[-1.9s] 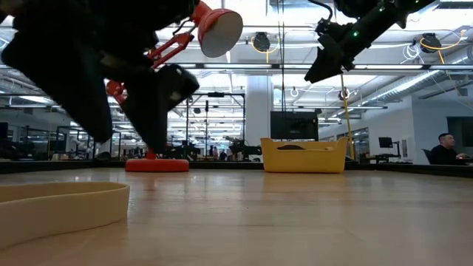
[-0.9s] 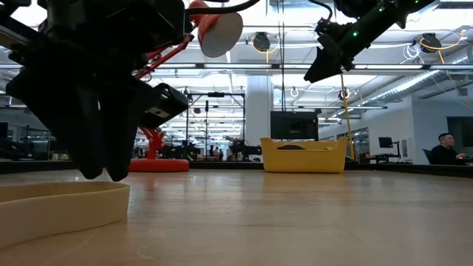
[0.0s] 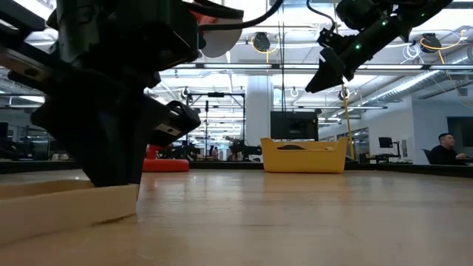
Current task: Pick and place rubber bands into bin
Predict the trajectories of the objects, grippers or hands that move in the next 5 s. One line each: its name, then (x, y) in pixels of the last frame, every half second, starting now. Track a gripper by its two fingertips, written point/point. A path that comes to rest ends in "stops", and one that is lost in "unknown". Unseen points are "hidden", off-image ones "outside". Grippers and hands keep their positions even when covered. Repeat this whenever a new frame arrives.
tan rubber band: (64, 208) (83, 174) (157, 126) (231, 79) (233, 72) (241, 72) (242, 70) (246, 69) (265, 75) (297, 88) (303, 103)
robot's left gripper: (122, 205)/(113, 205) (164, 153)/(164, 153) (242, 55)/(242, 54) (249, 40)/(249, 40) (249, 40)/(249, 40) (250, 38)/(250, 37) (250, 38)/(250, 37) (249, 39)/(251, 37) (214, 87)/(217, 82) (208, 92)/(213, 86) (210, 91)/(215, 84)
robot's right gripper: (308, 90)/(313, 91) (298, 72)/(299, 78) (295, 59)/(294, 68) (285, 34)/(281, 47) (260, 30)/(255, 48) (248, 39)/(247, 52) (249, 38)/(248, 39) (249, 38)/(249, 39) (266, 41)/(266, 41) (294, 61)/(294, 61) (309, 103)/(309, 103)

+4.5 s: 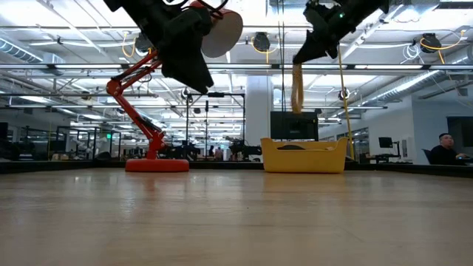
tan rubber band: (297, 88) (303, 103) (309, 119) (316, 134) (316, 134) (322, 138) (312, 143) stops
robot's left gripper: (208, 92)/(213, 86) (210, 91)/(215, 84) (212, 89)/(218, 82) (212, 89)/(218, 82) (212, 89)/(218, 82) (212, 89)/(218, 82) (212, 89)/(218, 82) (204, 75)/(208, 66) (178, 48)/(179, 34) (155, 42)/(154, 25) (145, 49)/(143, 33)
robot's right gripper: (294, 61)/(294, 61) (309, 103)/(309, 103) (313, 120)/(314, 120) (309, 115)/(311, 116) (307, 114)/(314, 118) (311, 120)/(320, 126) (302, 106)/(309, 116) (289, 49)/(290, 62) (312, 29)/(310, 42) (334, 42)/(335, 52) (347, 55)/(348, 64)

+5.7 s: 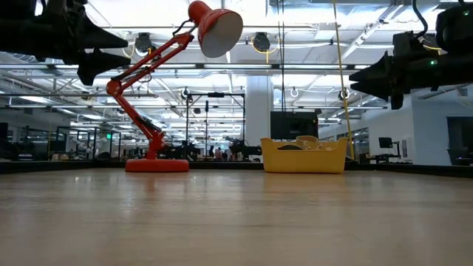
robot's left gripper: (132, 60)/(129, 44) (131, 71)/(129, 58) (127, 71)/(125, 58) (122, 74)/(119, 61) (125, 82)/(122, 73) stops
robot's right gripper: (350, 76)/(351, 84) (351, 86)/(353, 93) (355, 86)/(357, 93) stops

